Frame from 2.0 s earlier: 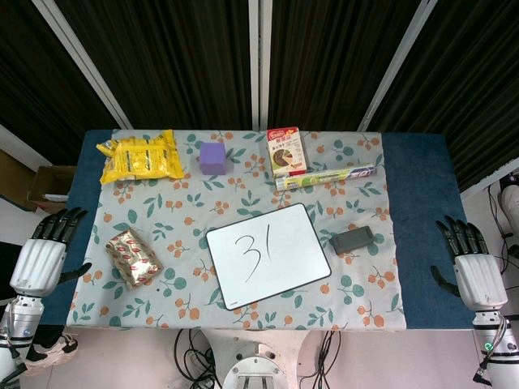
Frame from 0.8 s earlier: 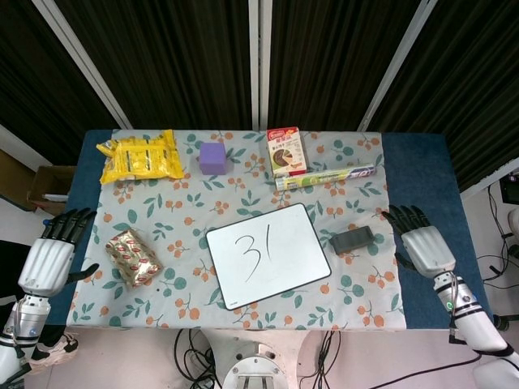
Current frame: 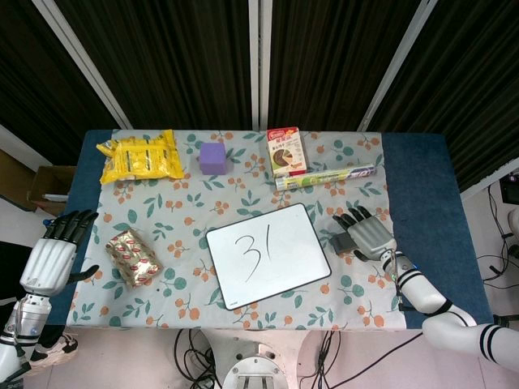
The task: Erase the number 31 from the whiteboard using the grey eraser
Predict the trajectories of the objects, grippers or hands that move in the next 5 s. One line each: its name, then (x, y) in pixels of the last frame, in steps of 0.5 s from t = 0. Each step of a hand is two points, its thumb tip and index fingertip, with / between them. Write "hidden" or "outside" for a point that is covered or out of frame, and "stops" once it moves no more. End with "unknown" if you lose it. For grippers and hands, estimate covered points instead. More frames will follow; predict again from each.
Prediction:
grey eraser: (352, 240) (352, 240) (353, 241) (353, 241) (349, 238) (324, 243) (286, 269) (268, 274) (252, 260) (236, 238) (238, 246)
left robot hand: (98, 267)/(98, 214) (98, 266)/(97, 214) (98, 266)/(97, 213) (97, 266)/(96, 213) (97, 266)/(96, 214) (95, 265)/(92, 212) (84, 265)/(79, 212) (81, 265)/(75, 212) (79, 265)/(73, 211) (75, 265)/(69, 212) (75, 266)/(68, 212)
right robot hand: (354, 251)/(333, 217) (351, 249)/(337, 224) (352, 250)/(338, 227) (352, 250)/(339, 228) (349, 248)/(338, 225) (327, 253)/(313, 231) (290, 277)/(272, 259) (273, 282)/(254, 266) (256, 268)/(237, 252) (240, 246)/(221, 229) (242, 254)/(223, 237)

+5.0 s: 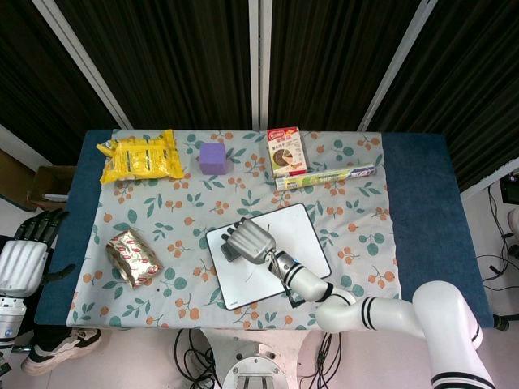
grey eraser: (238, 246) (257, 280) (256, 282) (247, 265) (245, 236) (253, 236) (276, 256) (281, 281) (279, 280) (273, 252) (265, 229)
right robot hand: (242, 254)/(223, 237) (261, 289)/(240, 271) (260, 291)/(239, 274) (251, 273)/(231, 257) (249, 244)/(229, 228) (258, 244)/(238, 226) (280, 265)/(261, 247) (285, 290)/(266, 273) (283, 288)/(264, 272) (277, 261)/(259, 244) (269, 239)/(251, 221)

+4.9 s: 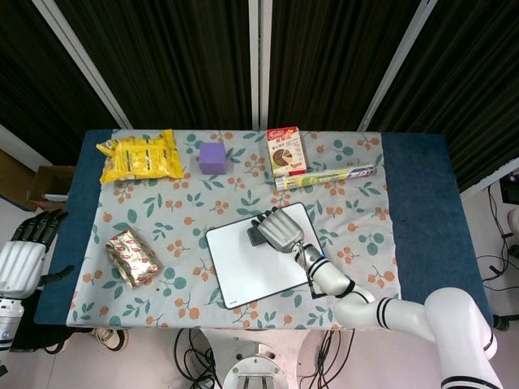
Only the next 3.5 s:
grey eraser: (266, 231) (261, 221) (262, 222) (255, 244) (261, 272) (313, 246) (356, 226) (367, 226)
left robot hand: (74, 267)/(67, 213) (73, 267)/(66, 214) (74, 268)/(68, 214) (76, 269)/(71, 215) (76, 270)/(71, 217) (80, 270)/(76, 217) (86, 270)/(84, 217) (88, 270)/(86, 217)
right robot hand: (270, 241)/(252, 223) (264, 231)/(247, 211) (265, 232)/(247, 213) (259, 254)/(241, 235) (267, 281)/(247, 265) (315, 257)/(300, 237) (355, 237)/(345, 215) (368, 239)/(355, 205)

